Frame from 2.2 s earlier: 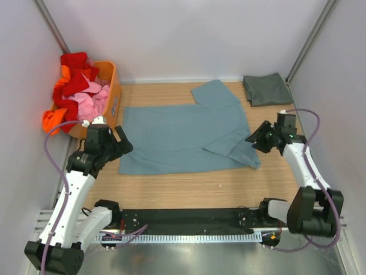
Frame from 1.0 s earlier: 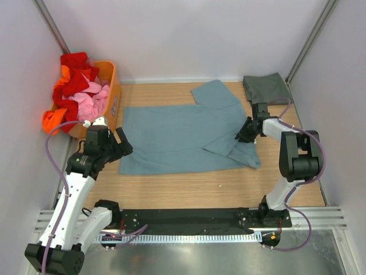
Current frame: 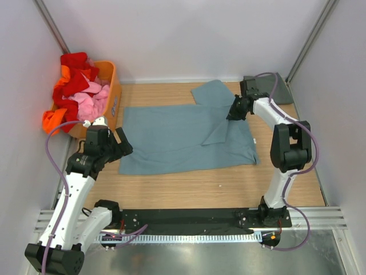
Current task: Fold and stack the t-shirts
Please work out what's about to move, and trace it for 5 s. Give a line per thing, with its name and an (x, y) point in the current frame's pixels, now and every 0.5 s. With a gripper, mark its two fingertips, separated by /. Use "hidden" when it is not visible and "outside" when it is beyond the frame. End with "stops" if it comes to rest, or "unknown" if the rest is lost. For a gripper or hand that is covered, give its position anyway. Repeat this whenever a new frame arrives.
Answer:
robot's left gripper: (114, 154)/(131, 147) (114, 155)/(131, 147) (115, 158)/(131, 149) (124, 176)/(136, 166) (123, 174)/(135, 164) (127, 168)/(127, 168) (122, 165)/(124, 164) (107, 153)/(124, 140) (101, 156)/(120, 146) stops
robot's right gripper: (228, 118)/(228, 118) (219, 115)/(233, 120) (256, 152)/(263, 159) (255, 161)/(259, 164) (255, 162)/(259, 165) (257, 162)/(257, 162) (265, 159)/(268, 162) (262, 126)/(274, 137) (220, 137)/(229, 142) (221, 136)/(228, 140) (223, 139)/(225, 140)

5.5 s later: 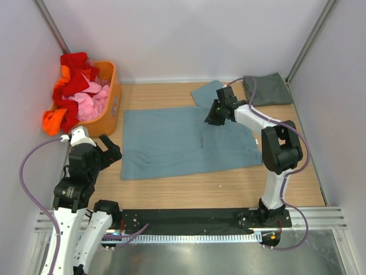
blue-grey t-shirt: (190, 137) (190, 137) (190, 137) (190, 137) (190, 137) (190, 137) (192, 137) (195, 136) (198, 134) stops
robot's left gripper: (99, 156)/(118, 146) (98, 157)/(118, 146) (99, 157)/(118, 146) (98, 157)/(117, 146) (97, 157)/(116, 146) (101, 155)/(120, 145) (124, 125)/(140, 116) (133, 109)/(146, 103) (138, 101)/(150, 96) (142, 102)/(153, 96) (144, 98)/(148, 95)
robot's right gripper: (206, 121)/(209, 123) (201, 88)/(213, 93) (223, 86)/(234, 90) (218, 80)/(225, 85) (214, 85)/(215, 86) (216, 87)/(216, 87) (229, 82)/(229, 82) (247, 85)/(247, 85) (251, 86)/(251, 86) (245, 93)/(245, 93) (243, 94)/(243, 94)

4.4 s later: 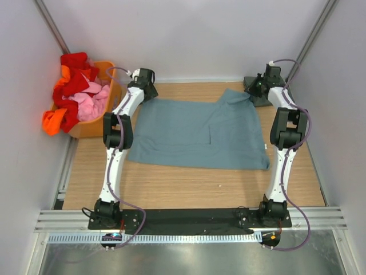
blue-grey t-shirt: (201, 133) (201, 133) (200, 133) (200, 132) (200, 135) (199, 140) stops
robot's left gripper: (142, 102)/(153, 97) (142, 99)/(150, 95) (147, 97)/(147, 96) (147, 100)/(147, 100) (141, 106)/(141, 106) (137, 115)/(137, 115) (135, 118)/(135, 118) (123, 123)/(138, 117) (117, 124)/(133, 118) (121, 131)/(137, 126) (113, 148)/(130, 144)
robot's right gripper: (245, 91)/(245, 91) (243, 94)/(243, 94) (242, 93)/(242, 93) (238, 89)/(238, 89) (240, 95)/(240, 95) (250, 109)/(250, 109) (254, 113)/(254, 113) (254, 124)/(254, 124) (251, 138)/(262, 148) (246, 132)/(254, 140) (234, 119)/(243, 123)

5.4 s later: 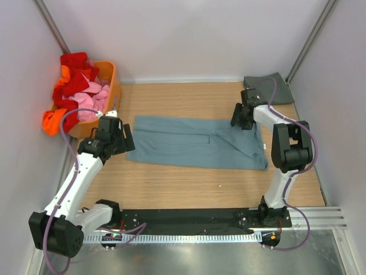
robot's right gripper: (233, 126)/(242, 128) (235, 127)/(238, 127) (236, 127)/(236, 127) (231, 123)/(234, 124) (234, 119)/(240, 120) (235, 123)/(241, 124) (236, 128)/(238, 128) (237, 128)/(237, 128) (232, 132)/(233, 132) (225, 155)/(225, 155) (219, 153)/(235, 153)

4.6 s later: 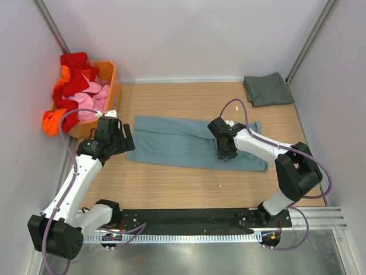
blue-grey t-shirt: (197, 143) (197, 143) (197, 144) (185, 144) (181, 147) (181, 147) (184, 145) (186, 143) stops
robot's left gripper: (116, 149)/(132, 145) (127, 140)/(143, 137) (151, 126)/(164, 125) (148, 153)/(161, 151) (169, 171)/(187, 168) (152, 151)/(170, 149) (151, 160)/(167, 158) (161, 170)/(175, 166) (147, 146)/(165, 143) (113, 157)/(135, 154) (105, 157)/(127, 152)
robot's right gripper: (223, 158)/(228, 158) (226, 146)/(242, 148) (233, 158)/(248, 164) (221, 135)/(234, 139) (195, 103)/(208, 104) (207, 108)/(223, 110) (204, 114)/(214, 116) (193, 100)/(202, 102) (196, 100)/(209, 102) (164, 156)/(170, 153) (160, 191)/(169, 186)

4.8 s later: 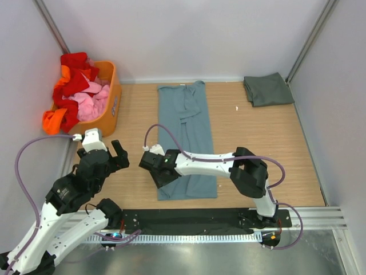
blue-grey t-shirt: (186, 143) (186, 143) (186, 143) (186, 143) (186, 143) (186, 143) (187, 143) (187, 144) (186, 132) (186, 125) (186, 124)
robot's left gripper: (105, 156)/(127, 151) (105, 157)/(127, 152) (105, 157)/(127, 152) (116, 158)/(136, 155) (144, 188)/(157, 184) (151, 192)/(160, 188) (157, 194)/(161, 191) (162, 194)/(162, 194) (164, 171)/(164, 171) (162, 144)/(162, 144) (162, 127)/(162, 127)
robot's right gripper: (161, 184)/(169, 180) (164, 190)/(168, 187) (179, 188)/(180, 187) (194, 192)/(210, 189) (212, 192)/(225, 194) (210, 194)/(217, 196) (209, 195)/(213, 196) (216, 197)/(216, 197) (215, 166)/(215, 166) (215, 140)/(215, 140) (210, 121)/(210, 121)

